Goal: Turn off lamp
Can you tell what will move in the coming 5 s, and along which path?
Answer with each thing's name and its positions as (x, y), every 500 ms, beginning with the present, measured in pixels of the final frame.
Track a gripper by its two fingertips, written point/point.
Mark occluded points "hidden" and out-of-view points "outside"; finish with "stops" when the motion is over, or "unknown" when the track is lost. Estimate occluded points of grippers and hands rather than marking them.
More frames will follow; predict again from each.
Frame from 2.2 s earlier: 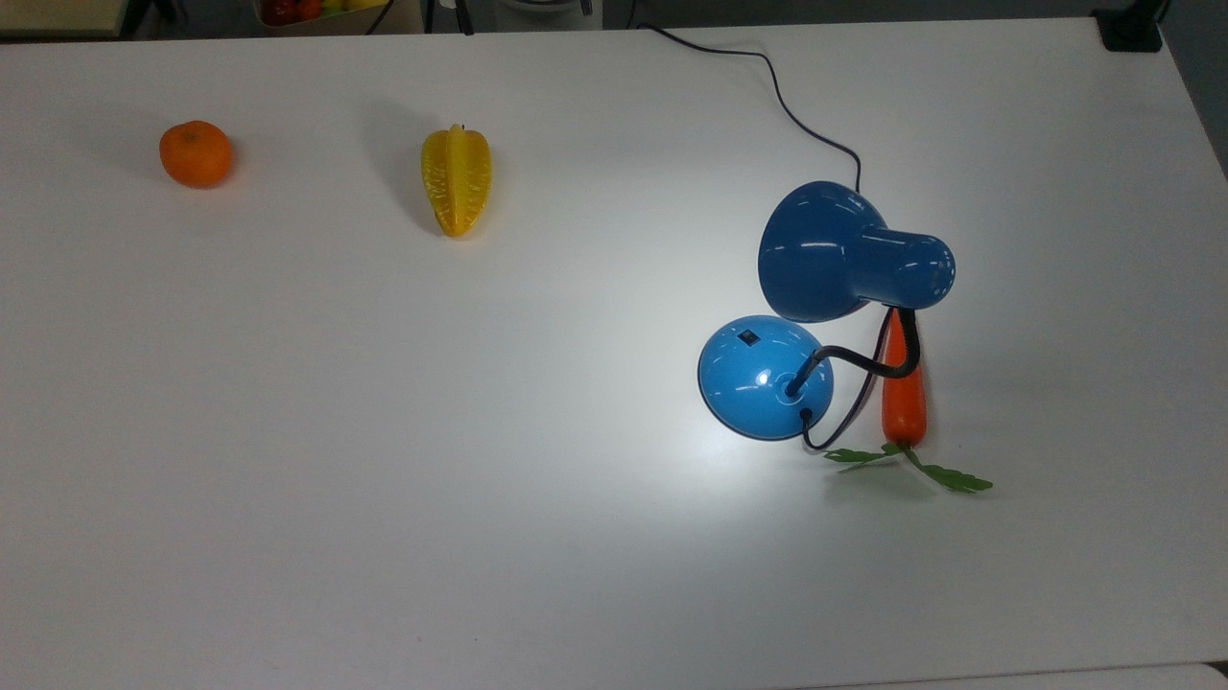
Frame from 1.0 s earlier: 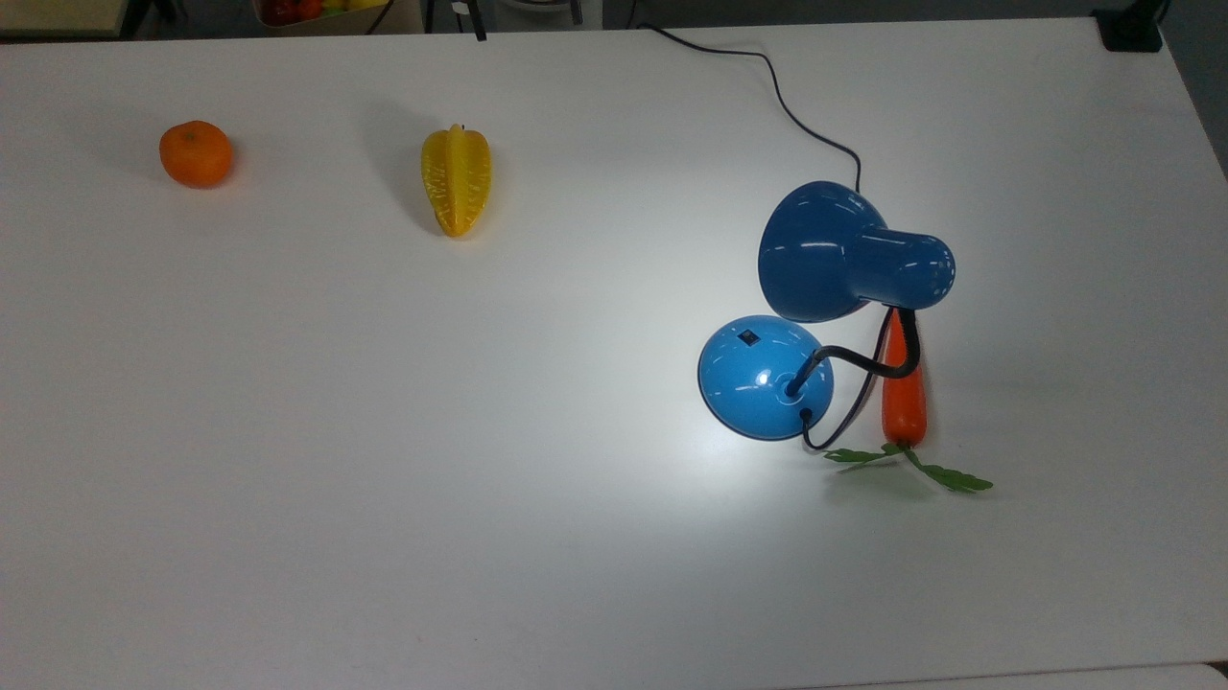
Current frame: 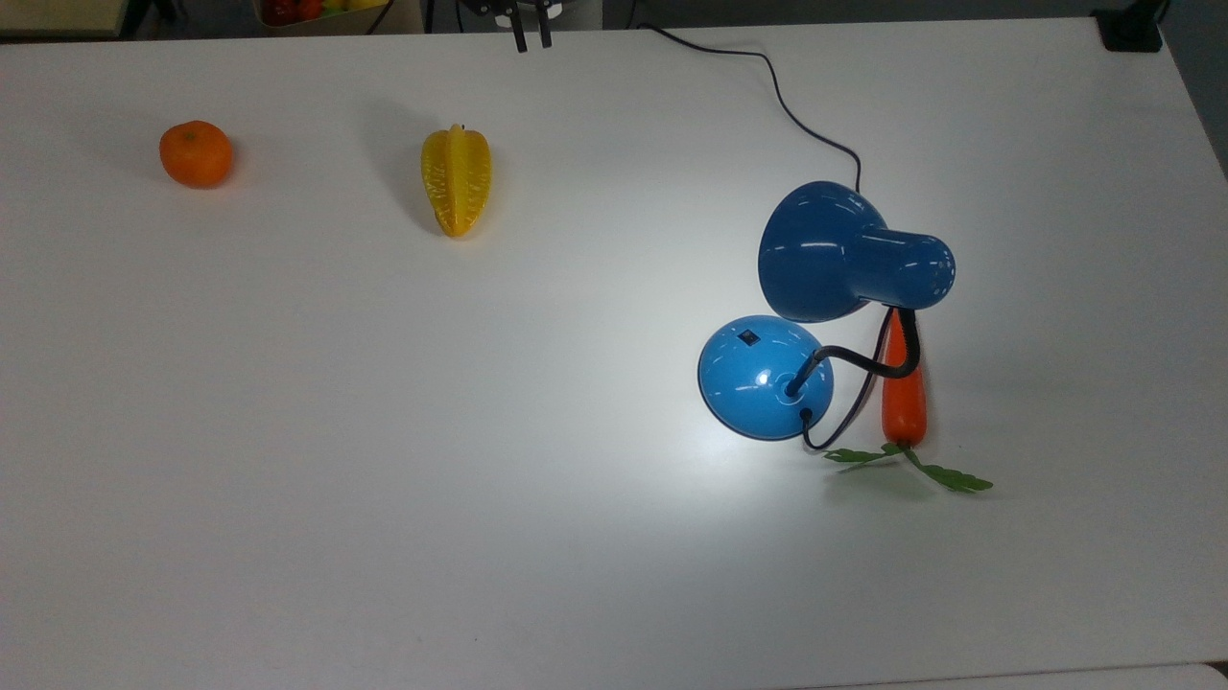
gripper: (525, 51)/(546, 47) (537, 52)/(538, 52) (578, 77)/(579, 77) (613, 158)/(614, 158) (650, 211)/(651, 211) (685, 261)/(686, 261) (720, 290)/(721, 290) (736, 313)/(737, 313) (739, 327)/(739, 327) (737, 332)/(737, 332) (753, 334)/(753, 334)

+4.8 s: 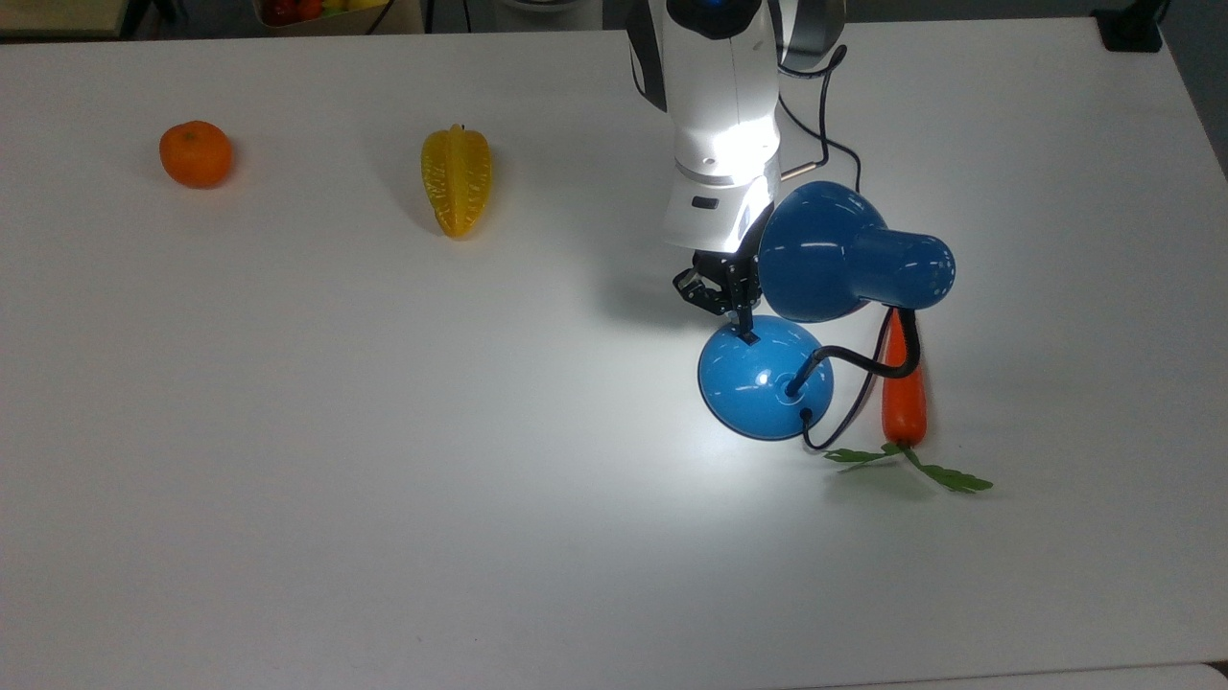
gripper: (744, 334)/(744, 334) (753, 335)/(753, 335) (751, 336)/(751, 336) (749, 337)/(750, 337) (747, 337)/(747, 336) (718, 322)/(718, 321) (670, 238)/(705, 226) (603, 149)/(689, 122) (546, 34)/(643, 13) outside (464, 38)/(571, 29)

